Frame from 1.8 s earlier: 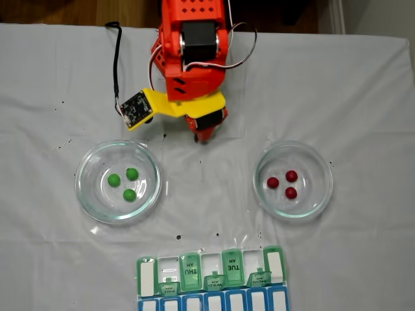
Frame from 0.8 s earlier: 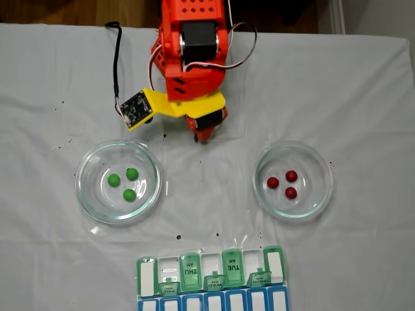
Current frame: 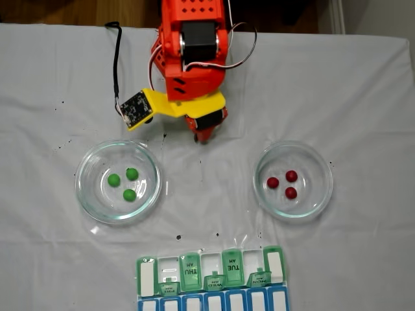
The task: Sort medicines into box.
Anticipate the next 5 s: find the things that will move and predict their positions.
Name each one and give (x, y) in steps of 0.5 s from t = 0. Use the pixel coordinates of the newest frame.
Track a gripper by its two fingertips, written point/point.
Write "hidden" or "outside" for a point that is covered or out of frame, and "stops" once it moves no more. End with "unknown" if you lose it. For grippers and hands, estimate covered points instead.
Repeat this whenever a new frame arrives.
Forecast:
gripper: (194, 135)/(194, 135) (195, 135)/(195, 135) (200, 135)/(200, 135) (255, 149)/(255, 149) (284, 156)/(284, 156) (307, 155)/(307, 155) (301, 171)/(308, 174) (301, 180)/(313, 186) (292, 175)/(296, 177) (287, 169)/(300, 176) (284, 171)/(299, 179)

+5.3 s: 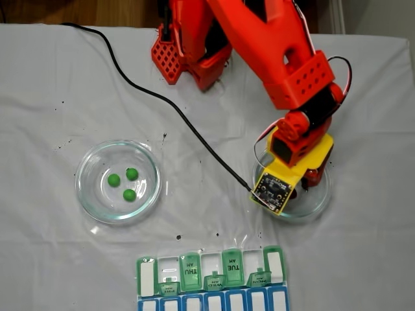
red pill ball: hidden hidden (275, 167) (272, 168) (277, 165) (281, 164) (282, 165) (283, 165) (283, 166) hidden hidden
gripper: (284, 172)/(300, 180) (280, 166)/(297, 175) (280, 159)/(297, 170) (283, 153)/(296, 162) (292, 155)/(305, 166) (297, 148)/(311, 160) (297, 147)/(305, 154) (301, 155)/(306, 159) (304, 184)/(310, 189) (285, 217)/(292, 223) (251, 241)/(257, 248)

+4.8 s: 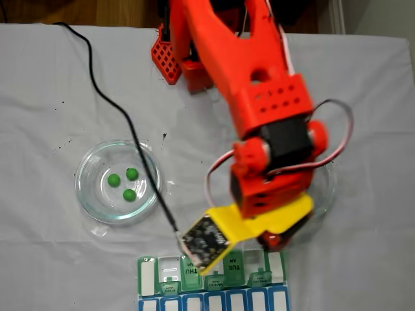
gripper: (259, 236)/(265, 242) (249, 248)/(254, 255) (247, 237)/(251, 243) (252, 248)/(257, 255) (253, 257)/(258, 264) (252, 259)/(262, 272) (249, 252)/(264, 270) (271, 212)/(272, 212) (285, 168)/(285, 168) (275, 161)/(283, 169) (271, 155)/(288, 169)

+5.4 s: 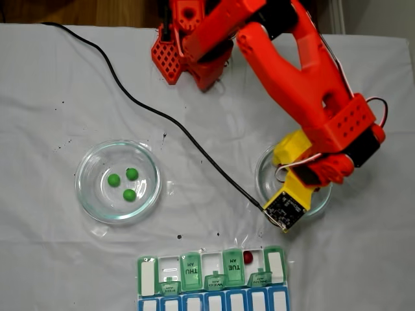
gripper: (270, 152)/(287, 168) (272, 151)/(288, 168) (279, 151)/(291, 167) (279, 151)/(289, 165) (274, 150)/(285, 165) (270, 144)/(281, 158) (276, 144)/(286, 157) (279, 145)/(288, 159) (279, 145)/(286, 156) (278, 145)/(282, 151) (280, 160)/(284, 166)

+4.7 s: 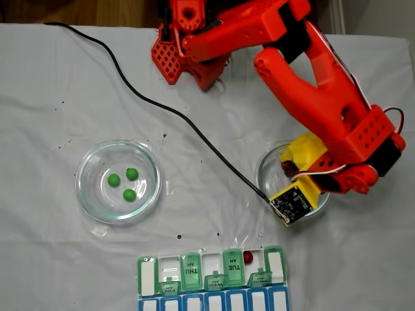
red pill ball: (287, 166) hidden hidden hidden hidden hidden (213, 266) (212, 264) stops
gripper: (277, 148)/(281, 154) (285, 180)/(289, 187) (278, 196)/(285, 203) (216, 230)/(221, 237) (208, 243)/(212, 251) (208, 254)/(212, 261) (213, 267)/(217, 274) (213, 266)/(223, 282) (268, 224)/(269, 224) (286, 187)/(293, 187) (268, 180)/(285, 180)

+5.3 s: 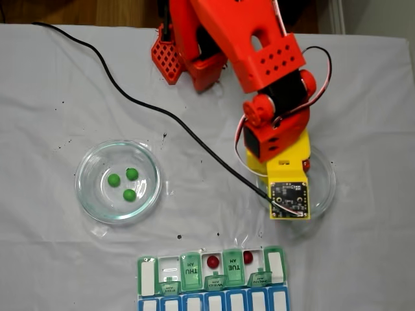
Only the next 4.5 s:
gripper: (272, 186)/(289, 185) (271, 191)/(289, 190) (261, 206)/(281, 205) (263, 214)/(274, 213) (268, 201)/(276, 200) (290, 184)/(297, 187) (248, 238)/(253, 245) (166, 247)/(167, 255) (166, 248)/(166, 256) (164, 262)/(164, 270)

